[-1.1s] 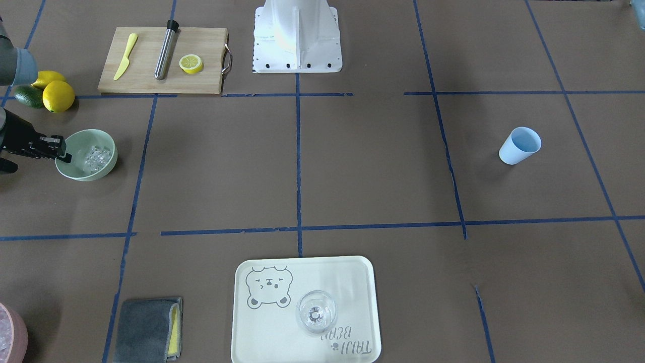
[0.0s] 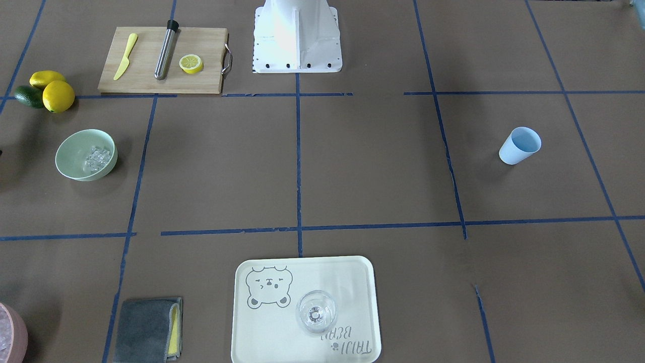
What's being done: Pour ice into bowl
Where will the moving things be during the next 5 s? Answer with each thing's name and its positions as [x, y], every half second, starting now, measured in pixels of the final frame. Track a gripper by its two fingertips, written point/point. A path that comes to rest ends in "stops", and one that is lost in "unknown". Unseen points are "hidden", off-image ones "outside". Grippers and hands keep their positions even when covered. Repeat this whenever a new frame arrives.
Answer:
robot's left gripper: outside outside outside outside/[637, 103] outside outside outside stops
robot's right gripper: [0, 157]/outside outside outside outside outside outside outside stops

